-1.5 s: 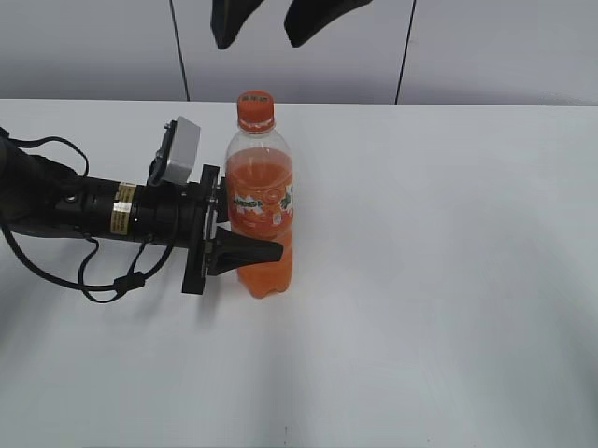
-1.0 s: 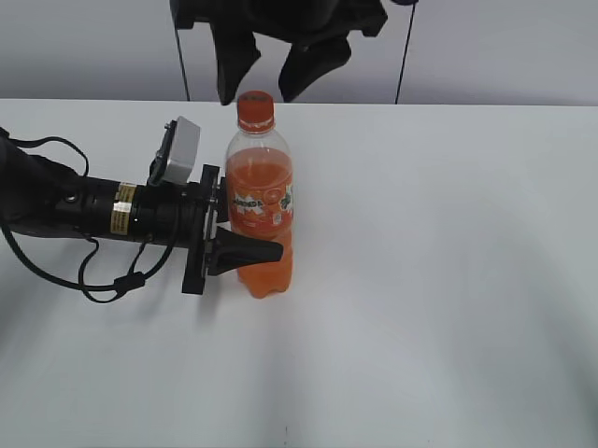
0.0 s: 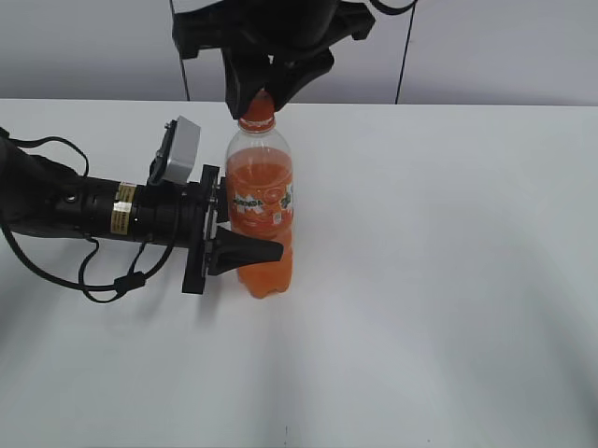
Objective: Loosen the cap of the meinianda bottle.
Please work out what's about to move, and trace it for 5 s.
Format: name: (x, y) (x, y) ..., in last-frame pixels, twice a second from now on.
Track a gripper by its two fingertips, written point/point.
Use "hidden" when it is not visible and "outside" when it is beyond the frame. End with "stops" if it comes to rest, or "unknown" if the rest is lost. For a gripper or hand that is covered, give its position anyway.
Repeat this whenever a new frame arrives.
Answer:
robot's right gripper: (241, 110)/(269, 104) (254, 123)/(251, 98) (256, 122)/(249, 97) (258, 122)/(250, 95) (252, 121)/(241, 83) (239, 52)/(269, 27) (231, 66)/(277, 60) (222, 106)/(269, 99) (233, 113)/(263, 107) (245, 118)/(257, 98) (250, 123)/(248, 98)

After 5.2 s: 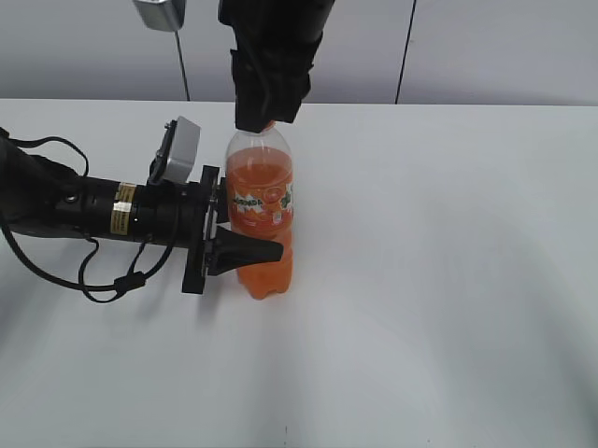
orange bottle cap: (257, 106) hidden hidden hidden (528, 156) (510, 207) (498, 232) (492, 236) (488, 237) stops
robot's left gripper: (282, 224)/(281, 251) (282, 225)/(281, 252) (282, 225)/(281, 252) (282, 225)/(281, 252) (282, 225)/(281, 252) (282, 225)/(281, 252) (282, 225)/(281, 252) (282, 225)/(281, 252) (282, 225)/(281, 253) (277, 229)/(274, 264) (218, 241)/(209, 276)
robot's right gripper: (249, 121)/(247, 96) (255, 30)/(262, 2) outside (513, 36)/(539, 31) (512, 145)/(536, 145) (491, 220)/(513, 220) (480, 236)/(501, 237) (473, 237)/(506, 238) (472, 224)/(517, 226) (483, 176)/(531, 178) (487, 166)/(535, 167)

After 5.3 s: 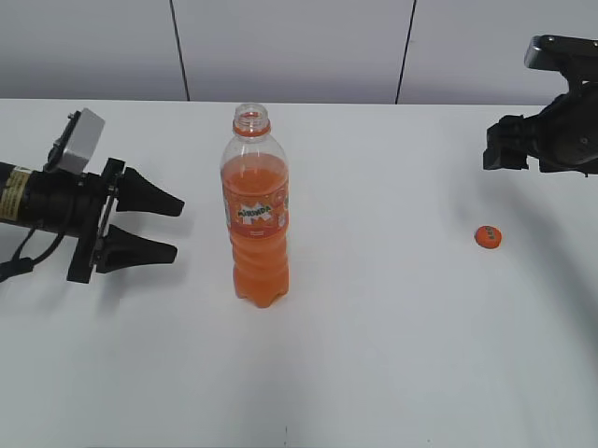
robot's left gripper: (184, 217)/(177, 250) (126, 127)/(143, 151) (4, 100)/(40, 114) outside outside outside outside outside outside outside outside
robot's right gripper: (487, 166)/(535, 167) (487, 121)/(535, 120) (501, 54)/(550, 47) (535, 23)/(586, 9) (569, 46)/outside (576, 10)/outside outside outside outside outside outside

